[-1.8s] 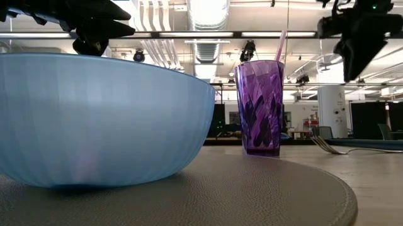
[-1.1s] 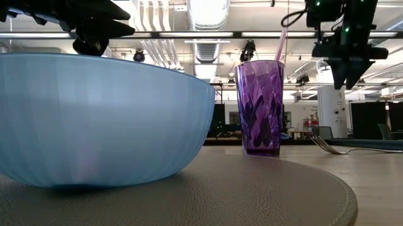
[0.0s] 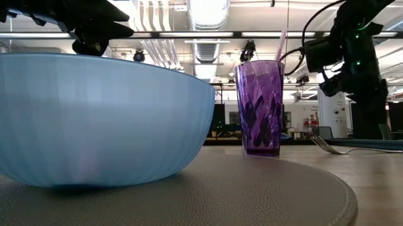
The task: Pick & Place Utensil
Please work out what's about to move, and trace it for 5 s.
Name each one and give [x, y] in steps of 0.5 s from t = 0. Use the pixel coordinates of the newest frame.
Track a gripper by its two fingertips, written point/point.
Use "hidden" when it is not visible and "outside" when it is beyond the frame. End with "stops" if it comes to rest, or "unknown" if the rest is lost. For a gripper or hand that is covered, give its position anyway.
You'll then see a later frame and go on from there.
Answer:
pink straw: [269, 88] [273, 83] [276, 80] [276, 81] stops
robot's left gripper: [130, 29]/[127, 17] [130, 29]/[127, 17] [130, 29]/[127, 17] [130, 29]/[127, 17] [154, 27]/[155, 19] [177, 31]/[180, 22] [193, 45]/[200, 37] [209, 50]/[219, 41] [224, 69]/[235, 60] [227, 73]/[238, 64] [228, 81]/[239, 72]
robot's right gripper: [373, 126]/[376, 126] [373, 123]/[369, 127] [364, 121]/[361, 124] [342, 123]/[340, 124] [318, 90]/[321, 91] [298, 59]/[302, 61] [287, 41]/[292, 44] stops

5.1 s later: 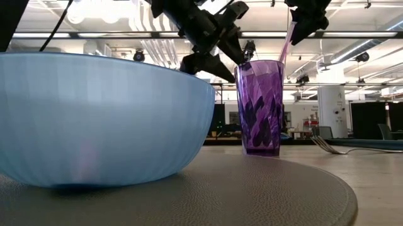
purple plastic cup: [260, 107] [260, 107] [260, 106] [260, 104] [259, 97] [231, 69] [177, 42] [130, 76] [101, 90] [84, 97] hidden
pink straw: [273, 83] [271, 85] [273, 79] [273, 71] [272, 64] [243, 37] [188, 14] [139, 52] [111, 67] [93, 76] [89, 82]
robot's left gripper: [231, 79]/[242, 69] [233, 83]/[242, 76] [239, 76]/[242, 74] [240, 75]/[240, 75] [239, 71]/[239, 71] [219, 45]/[219, 45] [171, 21]/[171, 21] [124, 45]/[124, 45] [95, 62]/[95, 62] [83, 68]/[83, 68] [76, 74]/[76, 74]
robot's right gripper: [288, 42]/[292, 45] [288, 42]/[292, 45] [287, 42]/[292, 45] [287, 42]/[292, 45] [288, 42]/[292, 45] [290, 44]/[294, 46] [291, 41]/[294, 46] [297, 37]/[298, 43] [297, 32]/[298, 39] stops

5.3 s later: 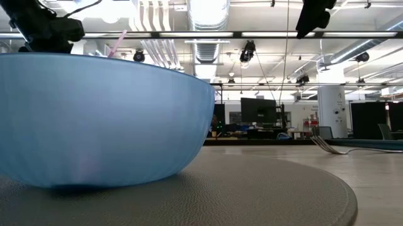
robot's left gripper: [75, 79]/[75, 79] [74, 80]/[75, 80] [72, 81]/[74, 80] [75, 74]/[79, 71] [86, 43]/[89, 36] outside outside outside outside outside outside
robot's right gripper: [297, 31]/[298, 38] [297, 31]/[298, 38] [297, 31]/[298, 38] [297, 31]/[298, 38] [301, 33]/[301, 40] [321, 61]/[318, 66] [338, 88]/[331, 92] [349, 110]/[340, 112] [350, 133]/[338, 134] [360, 150]/[346, 149] [361, 156]/[349, 154]

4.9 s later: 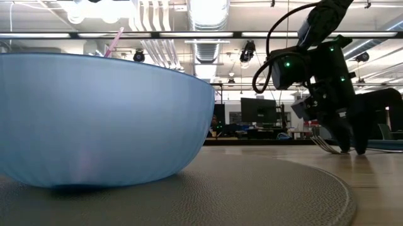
metal fork: [360, 149] [359, 148] [357, 143] [327, 99] [290, 46] [263, 43] [246, 40] [210, 14] [195, 11] [188, 8] [188, 6]
robot's left gripper: outside outside outside outside outside outside outside outside outside [164, 7]/outside [169, 16]/[174, 0]
robot's right gripper: [362, 156]/[348, 154] [355, 155]/[355, 155] [349, 148]/[349, 148] [330, 113]/[330, 113] [281, 46]/[281, 46] [257, 39]/[257, 39] [244, 45]/[244, 45] [209, 18]/[209, 17] [192, 12]/[191, 12] stops

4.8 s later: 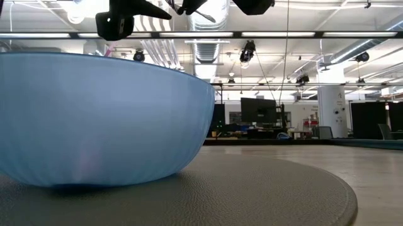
metal fork: [188, 8] [188, 4] [187, 3] [185, 3] [182, 2] [179, 2] [175, 2] [173, 1] [172, 1] [170, 0] [177, 0]
robot's left gripper: [168, 16]/outside [169, 13]/[171, 8] [167, 21]/[167, 21] [167, 21]/[167, 21] [166, 19]/[166, 18] [168, 23]/[168, 23] [166, 15]/[166, 15] [166, 9]/[166, 9] [165, 6]/[165, 6] outside [174, 1]/[174, 1]
robot's right gripper: [190, 12]/[189, 12] [189, 9]/[188, 9] [188, 10]/[187, 9] [191, 14]/[183, 4] outside outside outside outside [272, 4]/[272, 10] outside outside

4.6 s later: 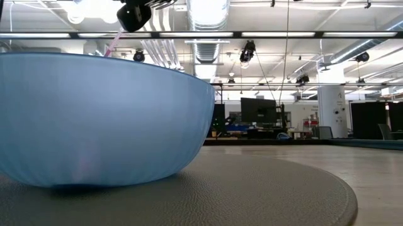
metal fork: [170, 0] [179, 1] [188, 1] [191, 3] [192, 4] [201, 6] [236, 12] [254, 18] [235, 27] [203, 46] [184, 67]
robot's left gripper: outside outside [184, 12]/[184, 12] [184, 11]/[184, 11] [184, 11]/[184, 11] [184, 13]/[183, 2] outside outside outside stops
robot's right gripper: outside outside outside outside outside outside outside outside [239, 10]/[239, 10] [203, 30]/[203, 30] [190, 58]/[190, 58]

